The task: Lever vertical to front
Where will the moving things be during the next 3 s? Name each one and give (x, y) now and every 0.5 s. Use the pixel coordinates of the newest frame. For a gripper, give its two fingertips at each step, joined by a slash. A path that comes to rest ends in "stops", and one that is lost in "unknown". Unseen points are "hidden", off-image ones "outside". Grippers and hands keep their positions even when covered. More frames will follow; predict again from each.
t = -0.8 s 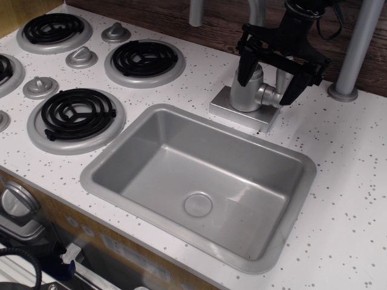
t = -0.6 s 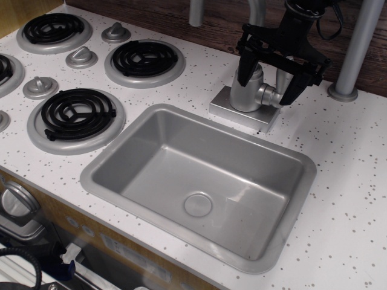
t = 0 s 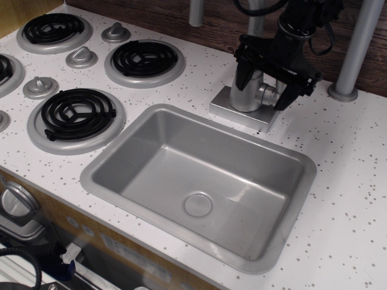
silver faucet lever: (281, 84) (281, 84) (281, 84) (281, 84) (282, 85) (277, 93) (272, 106)
black robot gripper: (239, 89)/(278, 109) (246, 74)/(281, 95) (262, 66)/(295, 85) (276, 62)/(301, 76) (279, 64)/(293, 71) (269, 84)/(284, 91) (264, 109)/(275, 113)

